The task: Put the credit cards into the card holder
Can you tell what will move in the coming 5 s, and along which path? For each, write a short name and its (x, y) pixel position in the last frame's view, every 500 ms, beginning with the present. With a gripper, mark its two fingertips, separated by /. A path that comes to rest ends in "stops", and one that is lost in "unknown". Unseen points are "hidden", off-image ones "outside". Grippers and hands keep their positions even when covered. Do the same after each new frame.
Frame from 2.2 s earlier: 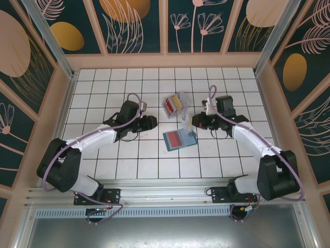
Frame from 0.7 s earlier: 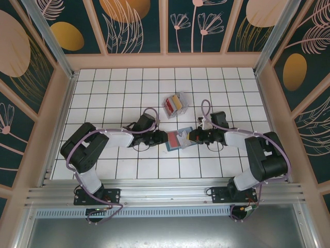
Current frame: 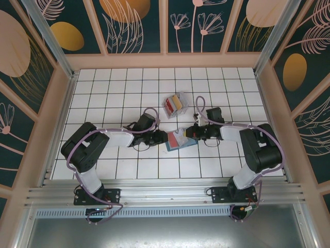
blue card holder: (180, 139) (180, 140) (180, 139) (180, 140) (180, 140) (180, 140) (179, 141) (179, 140) (178, 140) (175, 140) (173, 141)
white patterned credit card: (180, 137) (175, 139) (173, 139) (172, 140) (172, 140) (172, 140) (172, 141) (172, 141) (173, 141) (175, 142) (177, 144)
robot's left gripper: (163, 141)/(168, 139) (163, 141)/(168, 139) (163, 141)/(168, 139) (163, 141)/(168, 139) (164, 141)/(168, 139) (164, 141)/(168, 139) (162, 137)/(166, 136) (163, 121)/(167, 120) (160, 136)/(164, 135) (166, 152)/(169, 152) (175, 147)/(179, 147)
robot's right gripper: (184, 135)/(184, 135) (178, 138)/(178, 138) (176, 138)/(176, 138) (176, 137)/(177, 137) (176, 138)/(177, 138) (175, 140)/(176, 140) (177, 134)/(181, 134) (187, 151)/(190, 152) (187, 146)/(189, 146) (182, 136)/(185, 136) (179, 128)/(182, 128)

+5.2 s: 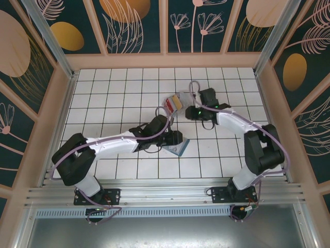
robot's left gripper: (174, 139)/(181, 138) (159, 111)/(167, 108) (163, 109)/(169, 107) stops
robot's right gripper: (187, 114)/(192, 115) (189, 94)/(197, 95) (183, 97)/(191, 97) (182, 100)/(190, 101) (183, 99)/(191, 99) (183, 99)/(191, 99) (184, 99)/(191, 99) (186, 97)/(192, 96) (186, 97)/(187, 97) stops

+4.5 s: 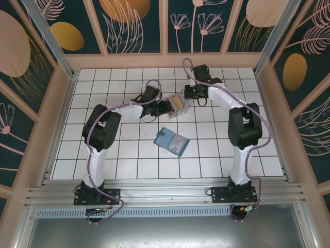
white patterned credit card: (184, 98) (184, 98) (184, 98) (185, 98) (185, 98) (185, 98) (181, 99) (179, 102) (181, 101) (180, 117) (179, 133)
robot's left gripper: (164, 111)/(170, 109) (164, 111)/(170, 109) (164, 111)/(170, 109) (164, 111)/(170, 109) (164, 111)/(170, 109) (164, 111)/(170, 109) (164, 111)/(170, 109) (165, 111)/(170, 109) (161, 109)/(167, 107) (153, 134)/(159, 133) (156, 140)/(161, 139)
robot's right gripper: (187, 95)/(187, 95) (187, 96)/(187, 96) (186, 96)/(186, 96) (188, 96)/(188, 96) (189, 94)/(189, 94) (189, 95)/(189, 95) (184, 96)/(184, 96) (182, 101)/(182, 101) (185, 99)/(185, 99) (180, 139)/(180, 139) (183, 140)/(183, 140)

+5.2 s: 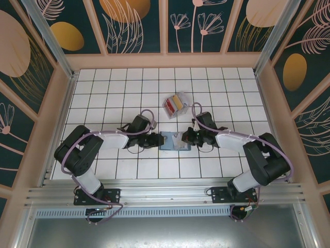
white patterned credit card: (181, 142) (183, 140) (183, 139) (183, 138) (183, 138) hidden hidden (183, 139) (182, 139) (179, 137) (177, 136)
white patterned credit card: (179, 141) (178, 139) (177, 138) (176, 138) (177, 138) (173, 140) (169, 141) (170, 141) (169, 141) (169, 140) (167, 139)
robot's left gripper: (159, 144)/(164, 143) (162, 147)/(166, 146) (162, 147)/(165, 147) (162, 147)/(165, 147) (162, 147)/(165, 147) (162, 147)/(165, 147) (162, 147)/(165, 147) (162, 147)/(165, 146) (161, 145)/(165, 144) (161, 145)/(165, 144) (156, 136)/(164, 135)
robot's right gripper: (182, 139)/(182, 139) (182, 138)/(182, 138) (180, 136)/(180, 136) (177, 138)/(177, 138) (181, 138)/(181, 138) (176, 140)/(176, 140) (172, 141)/(173, 141) (185, 129)/(190, 130) (186, 138)/(191, 141) (180, 133)/(185, 135) (178, 134)/(182, 136)

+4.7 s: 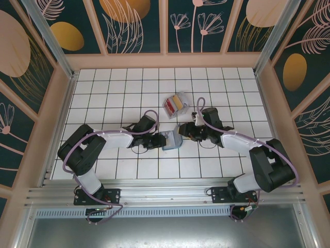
blue card holder: (172, 138) (171, 137) (170, 136) (169, 136) (168, 136) (167, 137) (164, 138) (163, 139) (162, 142) stops
white patterned credit card: (177, 136) (176, 136) (176, 136) (175, 136) (174, 136) (172, 137) (166, 137) hidden hidden hidden hidden
robot's left gripper: (161, 145)/(165, 144) (155, 134)/(162, 133) (157, 130)/(165, 131) (157, 134)/(164, 137) (156, 133)/(160, 135) (159, 135)/(159, 135) (155, 138)/(155, 138) (156, 139)/(156, 139) (154, 143)/(154, 143) (154, 142)/(155, 142) (153, 142)/(160, 141)
robot's right gripper: (178, 131)/(182, 134) (177, 133)/(181, 136) (176, 133)/(181, 135) (176, 133)/(181, 135) (176, 133)/(181, 135) (171, 132)/(176, 133) (164, 137)/(168, 138) (160, 138)/(164, 139) (167, 129)/(171, 131) (160, 140)/(162, 140) (162, 143)/(164, 143)

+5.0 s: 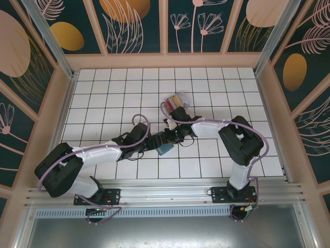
blue card holder: (163, 143) (163, 144) (163, 145) (163, 147) (162, 143) (164, 134) stops
robot's left gripper: (153, 142)/(160, 141) (151, 124)/(155, 123) (157, 136)/(160, 136) (154, 141)/(157, 141) (152, 144)/(155, 143) (164, 146)/(167, 145) (149, 131)/(154, 128) (148, 138)/(153, 136) (149, 138)/(155, 136) stops
robot's right gripper: (162, 143)/(164, 143) (163, 143)/(165, 143) (165, 141)/(167, 141) (170, 164)/(172, 164) (171, 148)/(172, 148) (174, 128)/(175, 129) (171, 124)/(176, 124) (165, 130)/(172, 129) (166, 133)/(172, 131) (168, 131)/(170, 130) (169, 130)/(169, 130)

